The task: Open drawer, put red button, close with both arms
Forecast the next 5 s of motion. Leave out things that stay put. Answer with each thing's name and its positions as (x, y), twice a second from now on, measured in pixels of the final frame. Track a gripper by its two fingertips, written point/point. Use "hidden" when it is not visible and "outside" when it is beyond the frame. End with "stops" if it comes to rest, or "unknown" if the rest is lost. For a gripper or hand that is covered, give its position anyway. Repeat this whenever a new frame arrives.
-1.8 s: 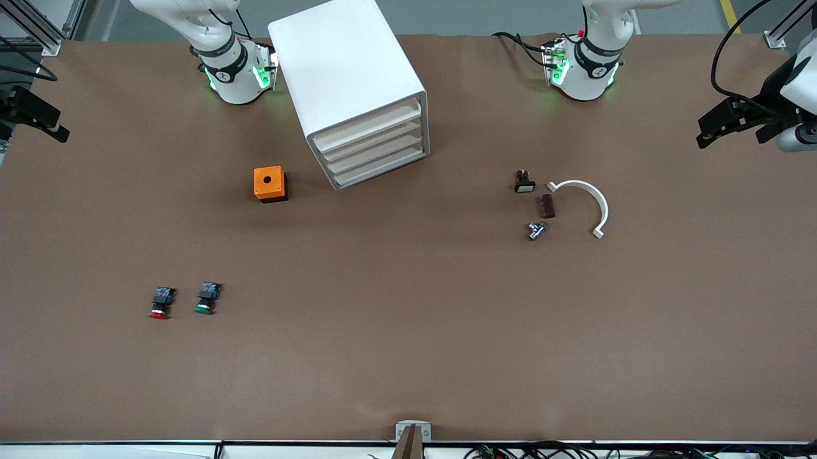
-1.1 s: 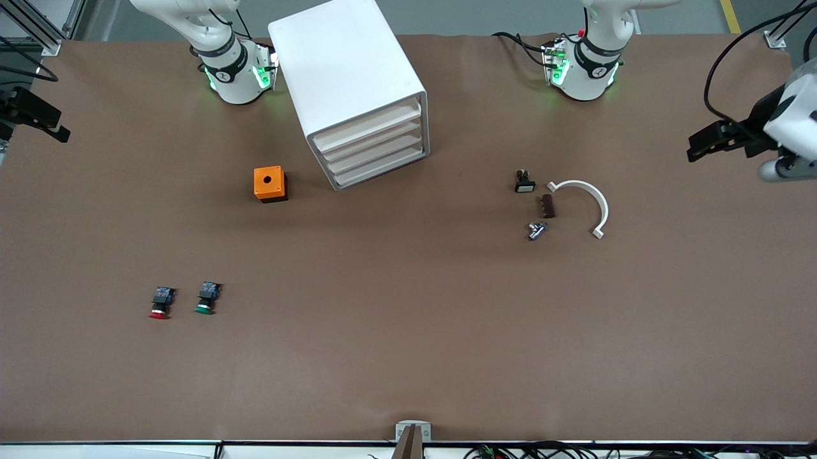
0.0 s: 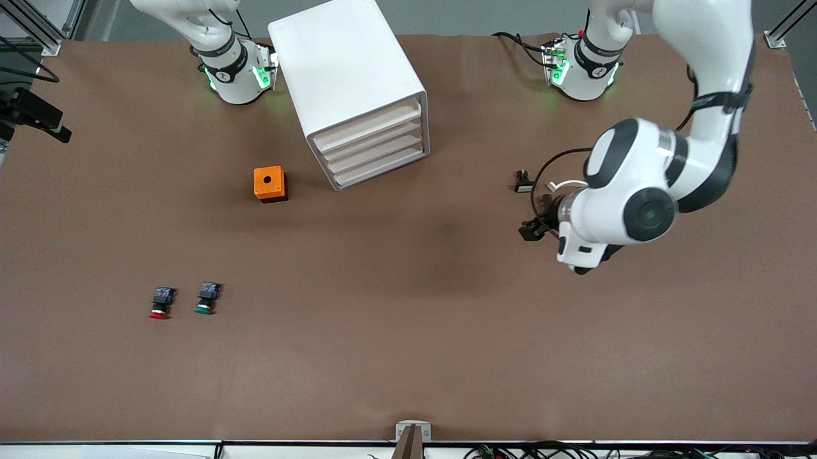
red push button: (161, 302) (161, 302) (161, 302) (161, 302) (161, 302) (161, 302) (161, 302) (161, 302) (161, 302) (173, 293) (214, 261)
white drawer: (355, 102) (355, 102) (355, 102) (355, 102) (355, 102) (355, 102) (363, 120) (373, 141) (377, 152) (379, 158) (379, 158)
robot's left gripper: (524, 226)/(556, 202) (462, 225)/(481, 194) (427, 205)/(434, 172) (400, 188)/(398, 159) (395, 161)/(390, 141) (387, 146)/(383, 131) (381, 137)/(380, 133) (398, 174)/(398, 170) (406, 196)/(405, 191) (418, 222)/(415, 202) (467, 265)/(462, 234)
robot's right gripper: (13, 136)/(67, 138) (13, 136)/(67, 138) (10, 137)/(64, 139) (52, 202)/(98, 206) (63, 247)/(106, 251) (105, 279)/(142, 282) (129, 292)/(163, 296) (143, 293)/(175, 299) (152, 292)/(179, 297) (161, 293)/(175, 296) (165, 275)/(178, 280)

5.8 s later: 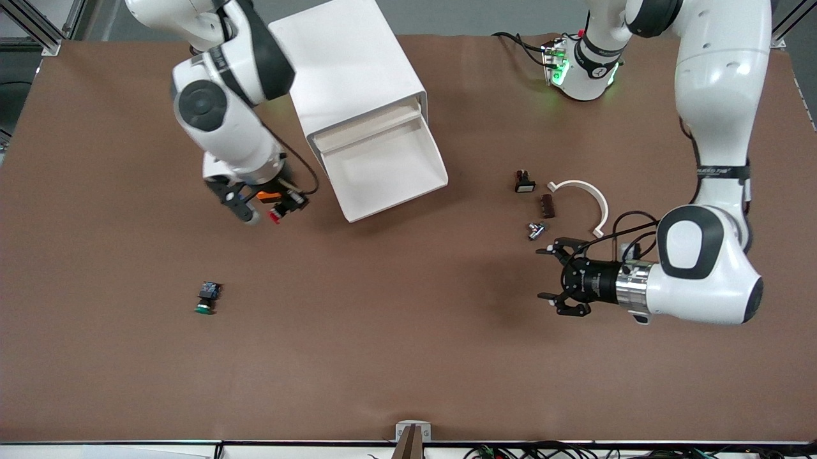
red push button: (280, 210) (340, 185) (373, 176) (385, 175) (386, 175) (387, 175) hidden hidden hidden hidden hidden
white drawer: (379, 158) (379, 158) (379, 158) (379, 158) (379, 158) (377, 153) (368, 133) (360, 113) (355, 102) stops
robot's left gripper: (539, 293)/(537, 253) (563, 272)/(575, 232) (541, 259)/(566, 227) (486, 252)/(518, 231) (435, 244)/(468, 230) (401, 215)/(435, 207) (384, 202)/(418, 193) (369, 175)/(401, 164) (362, 162)/(392, 148) (365, 169)/(395, 155) (437, 243)/(467, 222)
robot's right gripper: (291, 193)/(303, 204) (354, 168)/(364, 179) (388, 164)/(397, 176) (396, 161)/(405, 172) (389, 152)/(410, 178) (328, 162)/(362, 186) (195, 182)/(238, 195) (92, 191)/(138, 193) (54, 193)/(102, 196) (36, 201)/(88, 201) (27, 186)/(81, 186)

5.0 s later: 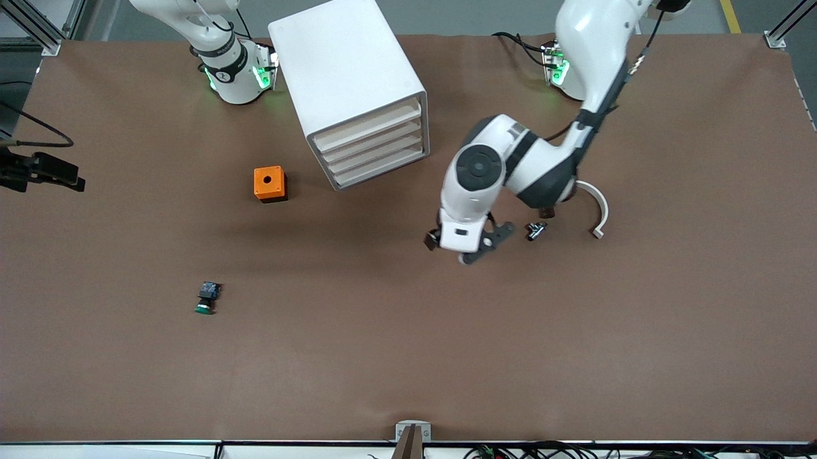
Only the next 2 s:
robot's left gripper: (437, 243)/(467, 222) (541, 264)/(576, 242) (639, 236)/(683, 221) (704, 178)/(759, 171) (701, 145)/(755, 139)
robot's right gripper: (27, 186)/(81, 186) (14, 157)/(71, 156) (27, 146)/(81, 145) stops

